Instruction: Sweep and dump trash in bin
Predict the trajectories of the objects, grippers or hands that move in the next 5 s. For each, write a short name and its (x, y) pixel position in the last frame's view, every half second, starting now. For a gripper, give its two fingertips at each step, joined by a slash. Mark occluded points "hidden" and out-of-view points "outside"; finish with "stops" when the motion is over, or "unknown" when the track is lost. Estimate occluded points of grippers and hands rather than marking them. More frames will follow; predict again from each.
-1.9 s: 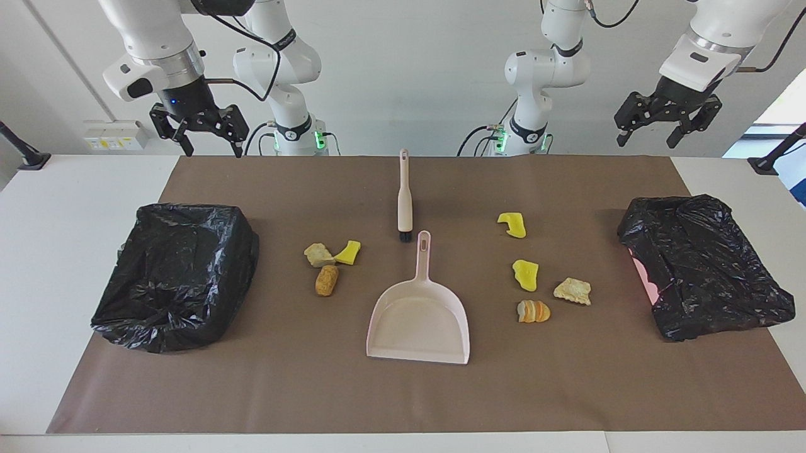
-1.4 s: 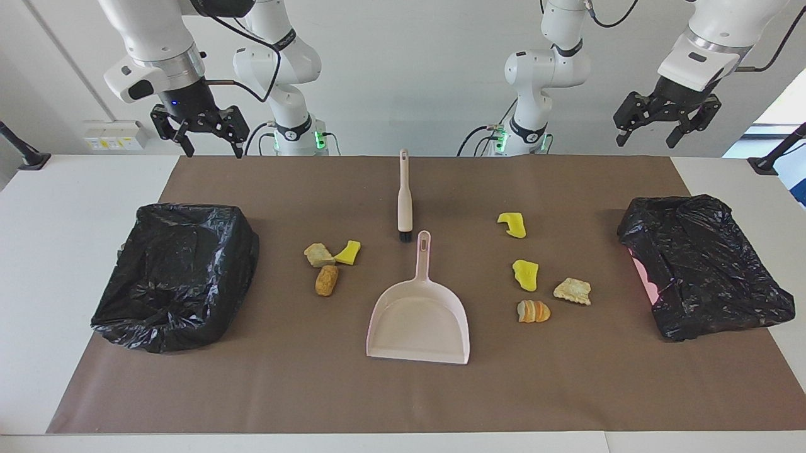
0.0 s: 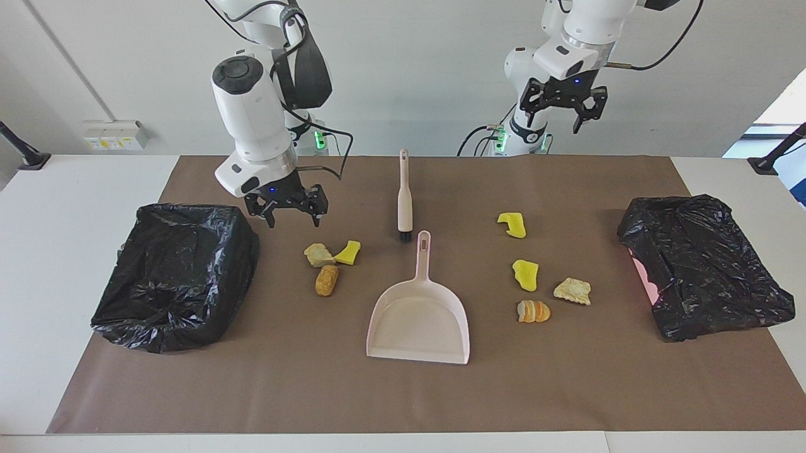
pink dustpan: (418, 316) (418, 316) (418, 316) (418, 316) (418, 316) (418, 316) (416, 316) (408, 315) (417, 282) (428, 249) (436, 251)
beige hand brush: (404, 201) (404, 201) hidden hidden hidden hidden hidden (465, 205) (533, 246) (602, 288) (608, 305)
robot's left gripper: (532, 125)/(575, 131) (454, 134)/(491, 138) (415, 142)/(448, 146) (387, 164)/(417, 167) (393, 169)/(414, 171) (406, 170)/(414, 170) (418, 165)/(426, 165) (462, 167)/(471, 168) (526, 198)/(536, 198) (594, 243)/(605, 243) (605, 263)/(615, 264)
robot's right gripper: (274, 224)/(315, 224) (315, 251)/(354, 253) (389, 264)/(426, 266) (398, 263)/(434, 264) (398, 260)/(431, 261) (403, 261)/(429, 261) (411, 261)/(423, 261) (384, 256)/(396, 254) (356, 224)/(365, 216) (373, 227)/(378, 218) (385, 234)/(389, 225)

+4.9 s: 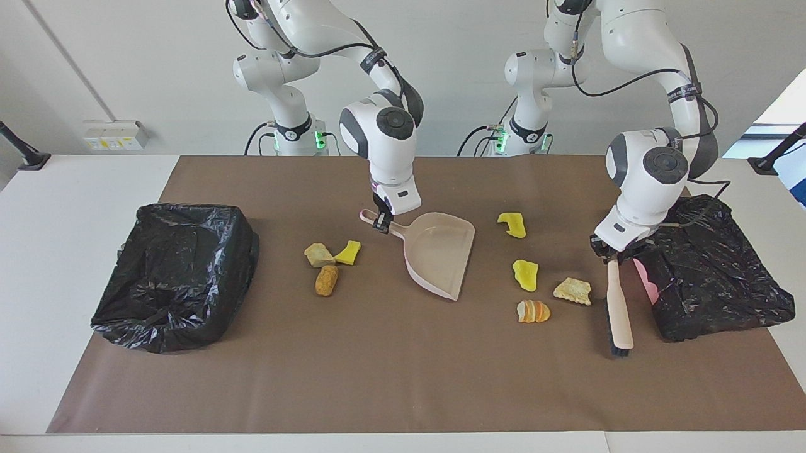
beige hand brush: (618, 308) (582, 298) (546, 287) (501, 265) (466, 246) (479, 239) (522, 218) (536, 210) (511, 220) (473, 230) (463, 232)
yellow-green notched sponge piece: (513, 224) (513, 224) (513, 224) (513, 224) (513, 224) (513, 224) (513, 224) (512, 225) (494, 229) (456, 233) (445, 235)
yellow sponge piece: (525, 274) (516, 268) (507, 262) (477, 247) (453, 237) (448, 232) (439, 222) stops
orange striped croissant: (533, 311) (525, 309) (517, 307) (470, 286) (428, 248) (425, 245) (420, 238) stops
pale pastry piece: (573, 291) (554, 279) (535, 267) (503, 244) (485, 232) (486, 234) (486, 235) (486, 235) (474, 239) (443, 246) (431, 246)
robot's left gripper: (607, 261)/(618, 262) (590, 262)/(600, 264) (556, 247)/(566, 251) (512, 229)/(521, 233) (476, 209)/(484, 213) (480, 198)/(489, 200) (510, 177)/(519, 176) (517, 172)/(525, 169) (492, 189)/(499, 187) (455, 191)/(464, 191) (449, 194)/(457, 194)

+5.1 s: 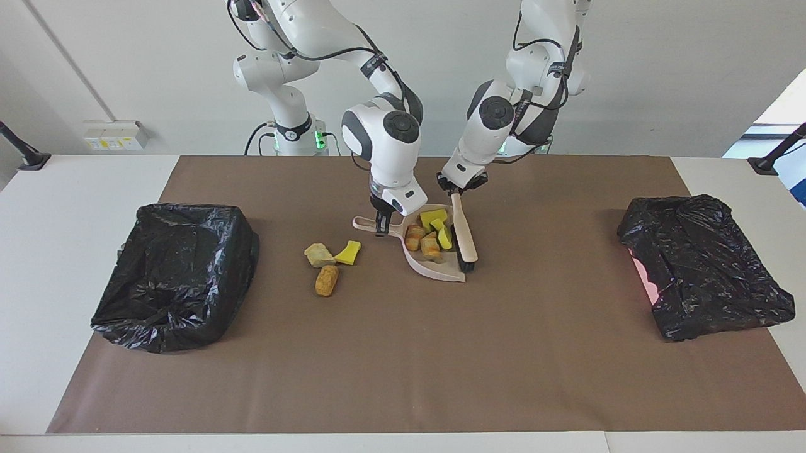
pink dustpan: (429, 242) (429, 242) (402, 245) (334, 233) (256, 226) (178, 220) (128, 220) (133, 210) (165, 187) (272, 209) (337, 241)
beige hand brush: (462, 233) (482, 233) (477, 229) (447, 193) (434, 178) (426, 173) stops
yellow-green notched sponge piece: (443, 235) (446, 238) (423, 246) (353, 239) (279, 228) (217, 227) (194, 243) (206, 247) stops
yellow sponge piece: (433, 219) (433, 219) (415, 224) (356, 212) (284, 204) (212, 201) (178, 211) (191, 221) (181, 223) stops
orange striped croissant: (414, 237) (413, 238) (387, 239) (320, 225) (244, 215) (172, 211) (146, 221) (174, 239) (163, 251) stops
pale pastry piece: (429, 245) (429, 248) (401, 252) (327, 241) (254, 231) (187, 228) (162, 243) (181, 261) (175, 262) stops
robot's left gripper: (449, 194)/(458, 194) (465, 196)/(473, 194) (466, 191)/(475, 190) (440, 160)/(448, 159) (421, 143)/(429, 143) (417, 144)/(424, 144) (415, 146)/(423, 146) (409, 153)/(438, 154) (468, 173)/(507, 177) (543, 156)/(590, 159) (595, 132)/(644, 137)
robot's right gripper: (380, 235)/(380, 226) (379, 235)/(380, 226) (351, 230)/(354, 220) (277, 202)/(285, 193) (173, 193)/(184, 184) (70, 181)/(82, 173) (55, 191)/(63, 180) (54, 196)/(58, 184) (93, 143)/(102, 133) (217, 161)/(228, 154) (316, 194)/(328, 190)

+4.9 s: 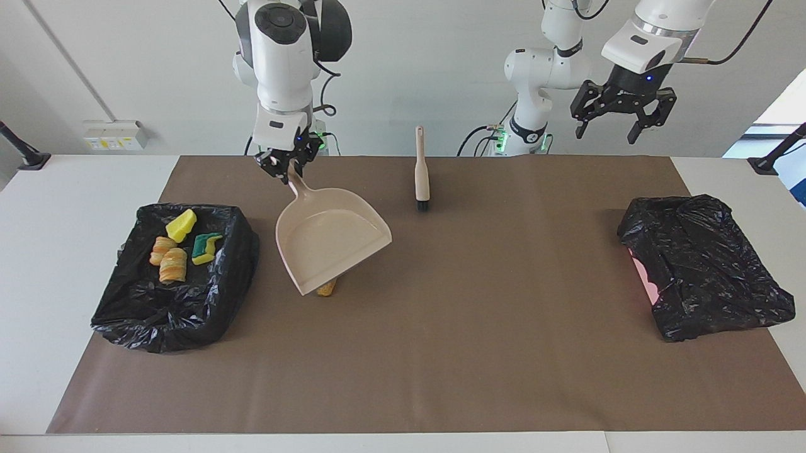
pink dustpan: (327, 233) (392, 289) (405, 297) (430, 315) (440, 320) stops
robot's left gripper: (589, 134)/(638, 138) (613, 127)/(661, 132) (623, 129)/(673, 133) (617, 146)/(665, 150) (616, 142)/(663, 146) (606, 147)/(655, 152) (524, 190)/(569, 196) (443, 230)/(481, 235) (424, 250)/(459, 255) (429, 263)/(453, 266) (439, 270)/(450, 271)
robot's right gripper: (301, 187)/(313, 182) (389, 237)/(401, 236) (430, 260)/(442, 260) (419, 260)/(446, 260) (397, 206)/(434, 204) (400, 157)/(432, 155) (400, 150)/(430, 148) (405, 151)/(433, 149) (406, 149)/(430, 148) (414, 151)/(421, 150) (395, 151)/(403, 151)

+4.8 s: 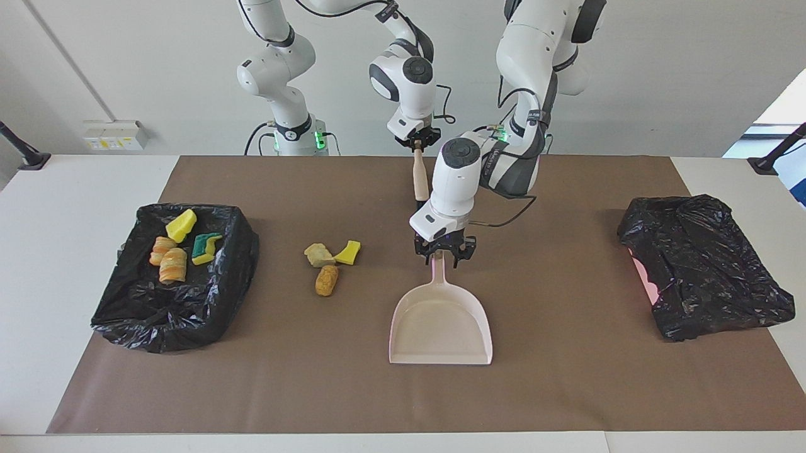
pink dustpan: (440, 320) (439, 322) (447, 309) (445, 277) (428, 262) (425, 256) (426, 254) (427, 254) (429, 254) (436, 255) (512, 243)
beige hand brush: (421, 175) (397, 180) (332, 211) (284, 245) (294, 255) (339, 248) (384, 237) (400, 225) (381, 207) (372, 194) (395, 187)
pale pastry piece: (319, 255) (319, 255) (319, 255) (319, 255) (320, 255) (355, 251) (398, 246) (423, 243) (425, 243) (433, 243) (506, 231)
small yellow sponge wedge: (349, 253) (349, 253) (349, 253) (349, 253) (349, 253) (393, 247) (433, 245) (441, 250) (443, 251) (449, 253) (526, 244)
brown bread roll: (326, 279) (326, 279) (326, 279) (326, 279) (326, 279) (362, 274) (397, 273) (408, 277) (410, 277) (416, 278) (491, 264)
robot's left gripper: (433, 267)/(451, 269) (443, 270)/(454, 272) (479, 257)/(489, 262) (487, 241)/(493, 250) (471, 233)/(475, 242) (471, 230)/(475, 239) (472, 231)/(476, 239) (473, 233)/(477, 241) (474, 233)/(477, 242) (494, 240)/(497, 249) (567, 234)/(571, 244)
robot's right gripper: (408, 150)/(416, 150) (372, 154)/(380, 154) (313, 185)/(323, 186) (277, 211)/(286, 212) (293, 221)/(302, 221) (340, 212)/(349, 212) (387, 200)/(396, 199) (397, 193)/(406, 192) (369, 166)/(379, 165) (371, 155)/(380, 156) (394, 155)/(402, 155)

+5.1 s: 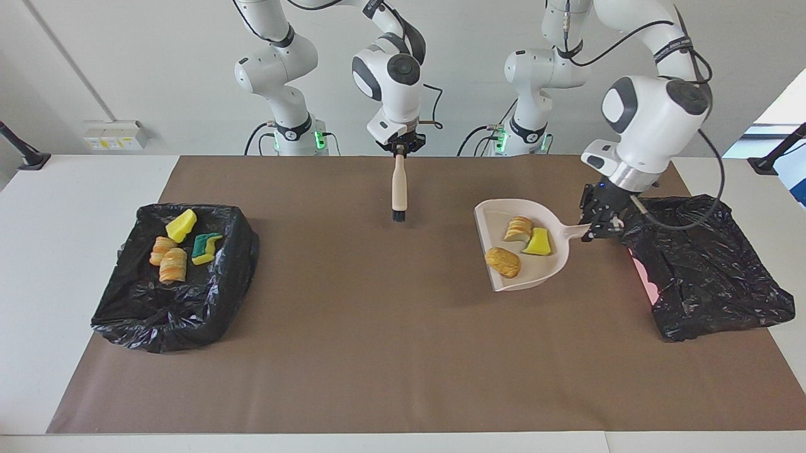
pink dustpan: (524, 242) (567, 234) (665, 209) (757, 214) (769, 221) (778, 227) (784, 220) (762, 225) (688, 250) (588, 280) (533, 297)
pale pastry piece: (518, 229) (560, 223) (650, 200) (744, 202) (746, 209) (717, 222) (702, 248) (694, 262) stops
small yellow sponge wedge: (538, 243) (581, 235) (675, 207) (774, 202) (778, 209) (764, 219) (734, 232) (718, 238) hidden hidden (725, 243)
brown bread roll: (502, 262) (552, 256) (666, 225) (774, 222) (774, 231) (706, 248) (682, 251) (671, 252) stops
robot's left gripper: (581, 231)/(586, 240) (687, 206)/(696, 215) (751, 182)/(762, 189) outside outside outside outside outside (728, 203)/(743, 210) (615, 231)/(629, 237) (499, 248)/(512, 251)
robot's right gripper: (396, 156)/(404, 156) (404, 161)/(412, 162) (402, 160)/(410, 160) (395, 164)/(415, 164) (385, 179)/(417, 181) (340, 202)/(375, 208) (311, 203)/(349, 212) (264, 177)/(305, 186) (231, 157)/(271, 168) (179, 146)/(224, 151) (184, 156)/(228, 158)

